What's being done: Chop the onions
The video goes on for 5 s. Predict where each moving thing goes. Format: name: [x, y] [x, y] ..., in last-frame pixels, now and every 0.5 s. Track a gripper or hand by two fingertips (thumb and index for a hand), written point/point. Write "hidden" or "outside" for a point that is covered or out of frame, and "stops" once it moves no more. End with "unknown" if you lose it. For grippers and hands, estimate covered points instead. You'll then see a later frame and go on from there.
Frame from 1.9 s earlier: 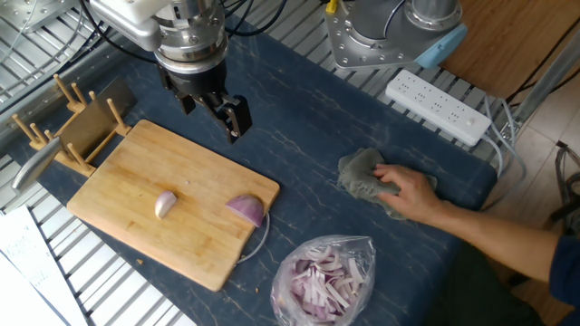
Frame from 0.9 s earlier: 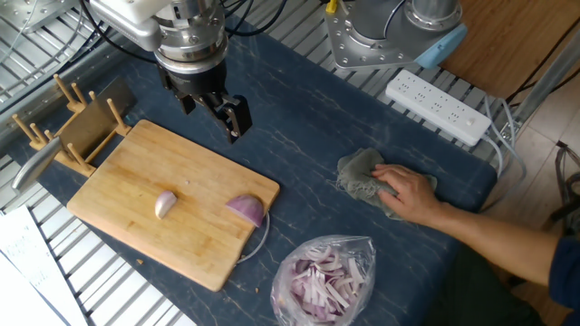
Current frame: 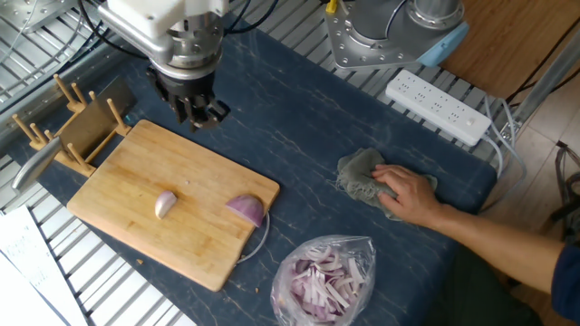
gripper: [189, 120]/[189, 120] [180, 116]/[179, 115] [140, 103]/[139, 103] [95, 95]/[95, 95] [84, 94]/[84, 93] [90, 99]/[87, 96] [85, 105]/[78, 99] [73, 108]/[66, 103] [66, 116]/[59, 111] [70, 123]/[63, 119] [72, 126]/[64, 121]

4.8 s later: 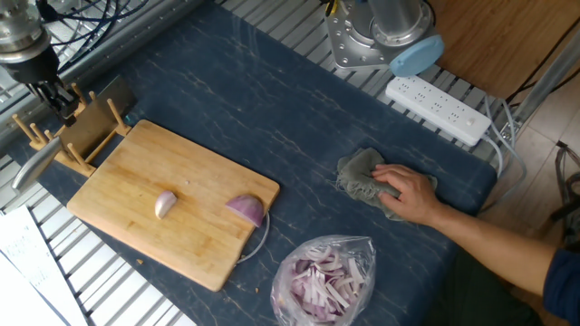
steel cleaver: [82, 133] [82, 133] [82, 133] [82, 133] [82, 133] [82, 133] [82, 133] [82, 133] [81, 132] [73, 126] [63, 114]
gripper: [71, 125]/[64, 121] [73, 126]/[66, 122] [78, 127]/[71, 123] [84, 126]/[77, 122] [88, 126]/[81, 123] [88, 125]/[81, 122] [91, 126]/[84, 123] [92, 126]/[86, 124] [88, 126]/[88, 125] [84, 121]/[84, 121] [70, 104]/[70, 103]

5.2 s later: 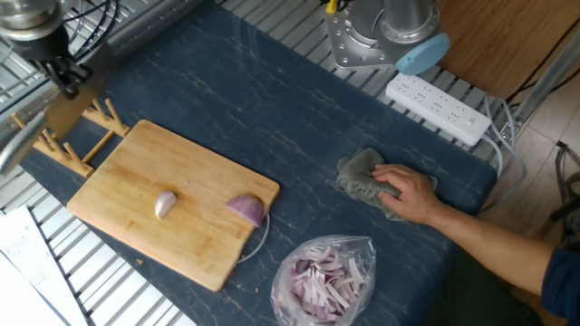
steel cleaver: [62, 110] [86, 123] [81, 138] [69, 143] [68, 142] [75, 148] [70, 142] [68, 142] [83, 159] [114, 176] [124, 181]
gripper: [71, 95]/[71, 95] [95, 98]/[94, 97] [95, 124]/[95, 123] [73, 132]/[73, 132] [71, 134]/[71, 134] [78, 138]/[78, 137] [77, 135]/[76, 135] [71, 135]/[70, 135] [78, 143]/[78, 143] [111, 164]/[111, 163] [129, 169]/[128, 168]

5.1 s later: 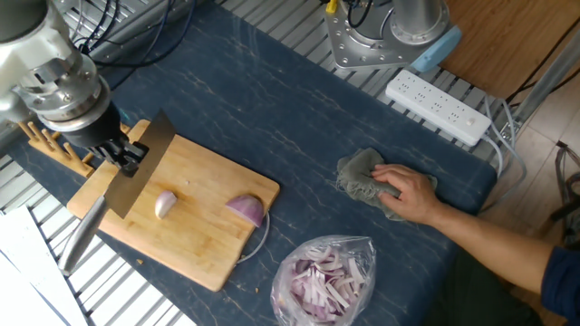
steel cleaver: [125, 181] [127, 184] [134, 190] [137, 192] [137, 192] [136, 190] [137, 187] [142, 195] stops
hand on the right: [379, 194]/[376, 177] [379, 194]/[376, 177] [379, 194]/[376, 177] [379, 194]/[376, 177] [379, 194]/[376, 177] [379, 194]/[376, 177] [379, 194]/[376, 177] [379, 194]/[375, 177] [372, 189]/[367, 159] [335, 187]/[327, 163] [299, 185]/[287, 166]
hand on the left: outside outside outside outside outside outside outside outside [286, 320]/[256, 313] [269, 302]/[243, 298] [251, 285]/[231, 282]
gripper: [131, 170]/[130, 170] [132, 173]/[132, 173] [140, 180]/[140, 180] [142, 182]/[141, 181] [142, 182]/[141, 182] [142, 181]/[142, 180] [142, 178]/[142, 177] [148, 185]/[148, 184] stops

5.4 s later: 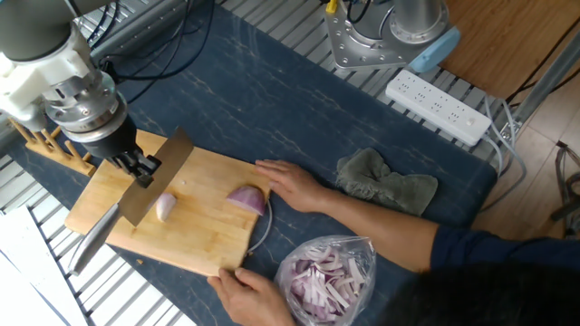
steel cleaver: [140, 190] [145, 191] [145, 193] [144, 194] [146, 195] [148, 196] stops

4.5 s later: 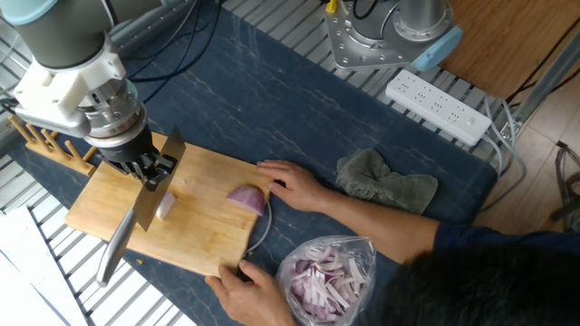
steel cleaver: [147, 197] [148, 200] [149, 201] [146, 202] [143, 202] [141, 200] [135, 189] stops
hand on the left: [241, 262]/[220, 266] [241, 262]/[220, 266] [241, 261]/[220, 266] [241, 261]/[220, 266] [241, 261]/[220, 266] [241, 261]/[219, 266] [239, 266]/[216, 271] [212, 239]/[185, 235] [196, 222]/[166, 212] [195, 228]/[168, 218] [195, 234]/[169, 224]
gripper: [153, 185]/[153, 185] [153, 189]/[153, 189] [153, 191]/[152, 191] [151, 193]/[151, 193] [149, 199]/[149, 199] [147, 193]/[146, 193] [143, 180]/[143, 179] [137, 176]/[136, 176] stops

